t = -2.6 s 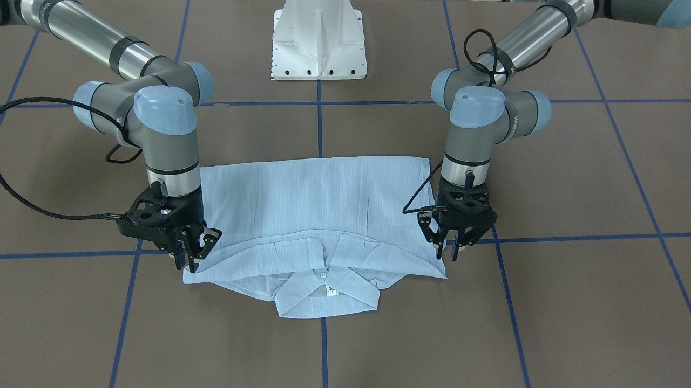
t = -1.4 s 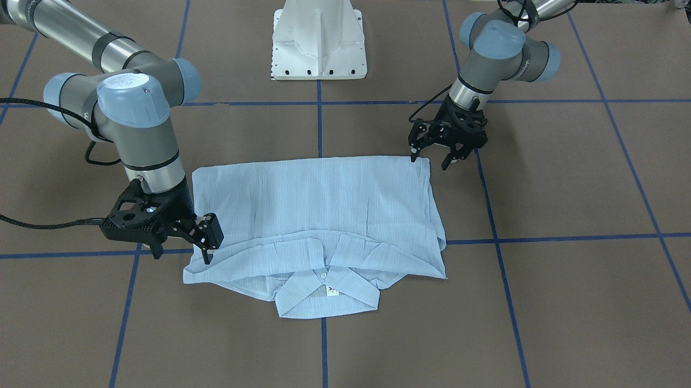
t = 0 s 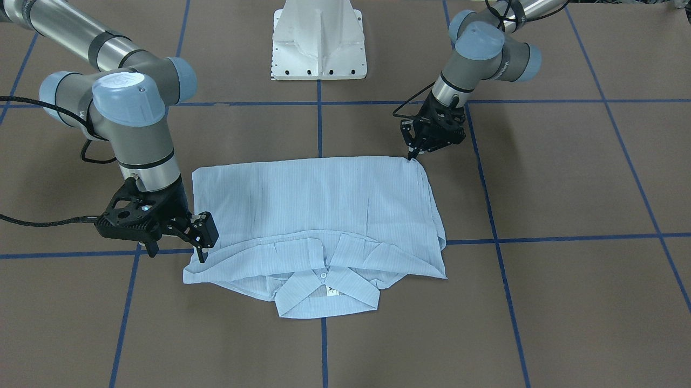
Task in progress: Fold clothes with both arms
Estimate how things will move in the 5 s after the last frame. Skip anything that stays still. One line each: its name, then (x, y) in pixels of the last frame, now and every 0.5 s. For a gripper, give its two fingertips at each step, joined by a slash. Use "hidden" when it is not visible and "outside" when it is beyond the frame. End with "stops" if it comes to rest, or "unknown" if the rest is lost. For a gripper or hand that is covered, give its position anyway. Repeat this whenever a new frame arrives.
light blue collared shirt: (317, 228) (342, 228) (366, 229) (388, 249) (409, 268) (423, 280) stops
robot's left gripper: (412, 161)/(408, 159) (426, 166)/(426, 166) (488, 202)/(487, 202) (529, 287)/(529, 287) (542, 351)/(541, 351) (574, 337)/(536, 331) (583, 320)/(533, 309) (580, 314)/(531, 303) (581, 307)/(534, 295) (591, 305)/(543, 294) (594, 305)/(547, 293)
robot's right gripper: (202, 260)/(157, 255) (204, 259)/(158, 254) (220, 247)/(175, 244) (247, 230)/(203, 227) (285, 210)/(243, 208) (324, 194)/(284, 189) (365, 199)/(328, 190) (388, 202)/(349, 199) (395, 210)/(361, 211) (389, 222)/(361, 226) (391, 222)/(367, 227)

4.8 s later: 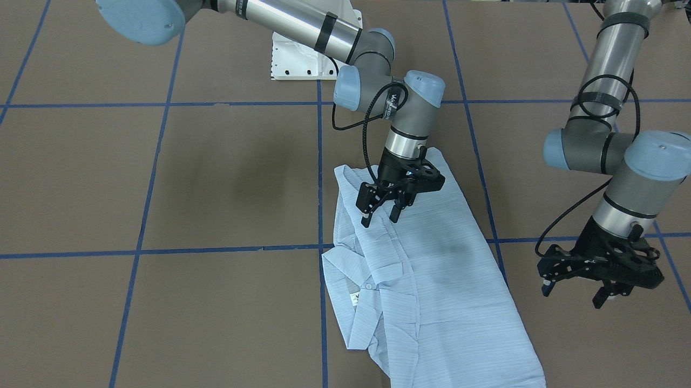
robot's left gripper: (593, 305)/(546, 294) (595, 304)/(547, 293) (596, 303)/(548, 292) (596, 303)/(548, 291) (595, 302)/(547, 291) (595, 302)/(547, 291) (595, 302)/(548, 290) (596, 299)/(548, 287) (595, 298)/(548, 287) (594, 298)/(547, 286) (585, 293)/(539, 280)
robot's right gripper: (391, 223)/(365, 227) (392, 219)/(368, 224) (391, 219)/(368, 223) (388, 221)/(366, 225) (381, 227)/(370, 229) (379, 228)/(376, 228) (380, 229)/(380, 229) (345, 236)/(345, 237) (325, 240)/(316, 242) (321, 250)/(292, 254) (326, 249)/(291, 252)

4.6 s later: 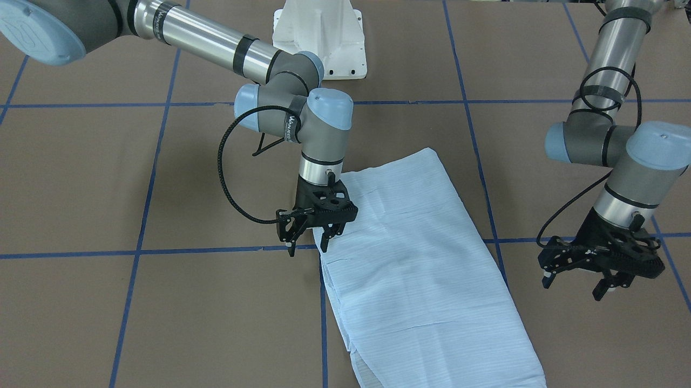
light blue collared shirt: (421, 280) (421, 280) (421, 280) (421, 280) (421, 280) (421, 280) (420, 280) (416, 280) (396, 267) (375, 252) (364, 244)
robot's left gripper: (593, 298)/(546, 286) (581, 285)/(535, 272) (571, 250)/(528, 237) (570, 244)/(528, 231) (570, 244)/(528, 231) (572, 244)/(530, 232) (574, 243)/(532, 231) (574, 242)/(532, 230) (572, 241)/(530, 229) (547, 228)/(507, 216) (477, 164)/(445, 152)
robot's right gripper: (322, 251)/(292, 255) (326, 241)/(285, 244) (332, 215)/(298, 206) (355, 185)/(327, 171) (363, 184)/(341, 171) (362, 187)/(344, 176) (357, 185)/(357, 184) (346, 191)/(346, 191) (303, 181)/(303, 181) (295, 149)/(295, 149) (299, 136)/(299, 136)

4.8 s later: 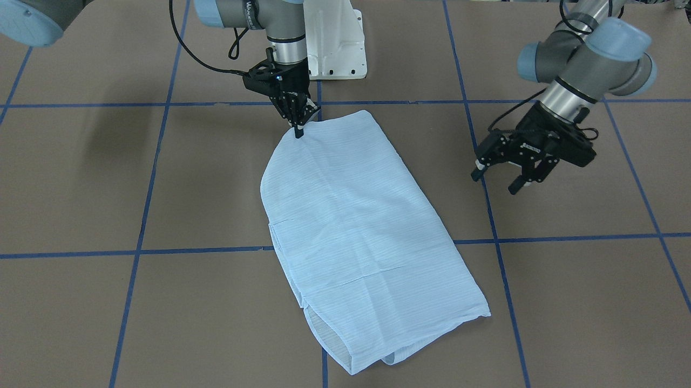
light blue collared shirt: (364, 244) (364, 244) (364, 244) (364, 244) (364, 244) (364, 244) (364, 244) (364, 244) (364, 244) (353, 220) (335, 183)
robot's left gripper: (509, 194)/(474, 182) (444, 144)/(415, 137) (401, 123)/(378, 125) (381, 111)/(365, 115) (377, 108)/(362, 112) (373, 110)/(359, 114) (372, 114)/(358, 118) (371, 119)/(360, 123) (365, 121)/(362, 123) (353, 106)/(353, 106) (342, 61)/(342, 61)
robot's right gripper: (298, 138)/(298, 138) (299, 136)/(299, 136) (299, 136)/(299, 136) (300, 136)/(299, 136) (300, 136)/(300, 136) (300, 136)/(299, 136) (300, 135)/(299, 135) (300, 135)/(300, 135) (299, 135)/(299, 135) (296, 128)/(295, 127) (283, 65)/(283, 65)

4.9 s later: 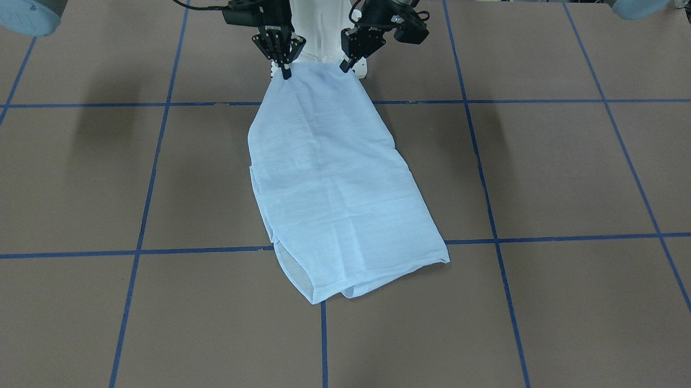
light blue collared shirt: (336, 184) (332, 176) (328, 168) (328, 173) (331, 191) (333, 199) (335, 201) stops
robot's left gripper: (343, 73)/(343, 73) (342, 32)/(342, 32) (357, 62)/(357, 62) (387, 132)/(387, 132) (407, 199)/(407, 199) (417, 223)/(416, 223) (444, 217)/(415, 219) (461, 209)/(421, 208) (464, 202)/(425, 199) (432, 185)/(398, 183) (397, 168)/(379, 166)
robot's right gripper: (286, 79)/(286, 79) (279, 55)/(279, 55) (294, 95)/(293, 95) (305, 160)/(305, 160) (323, 207)/(322, 207) (324, 229)/(323, 229) (345, 231)/(314, 227) (344, 226)/(303, 223) (325, 224)/(282, 222) (293, 232)/(247, 231) (289, 234)/(242, 233)

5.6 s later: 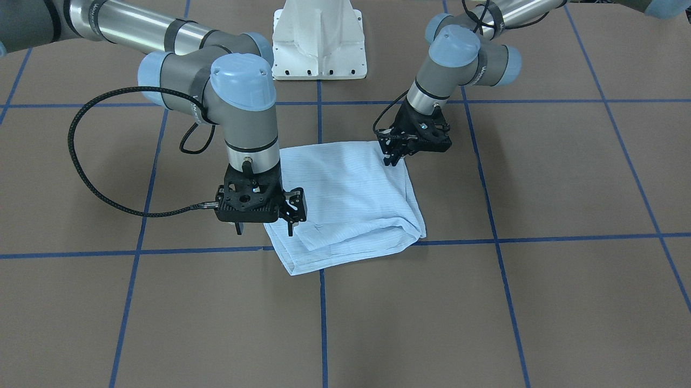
robot's left gripper: (393, 165)/(384, 165) (395, 160)/(395, 160) (406, 160)/(398, 160) (404, 162)/(398, 161) (400, 159)/(400, 159) (406, 153)/(406, 153) (406, 154)/(396, 153) (409, 161)/(390, 159) (403, 163)/(390, 161) (396, 161)/(392, 161) (403, 155)/(403, 155)

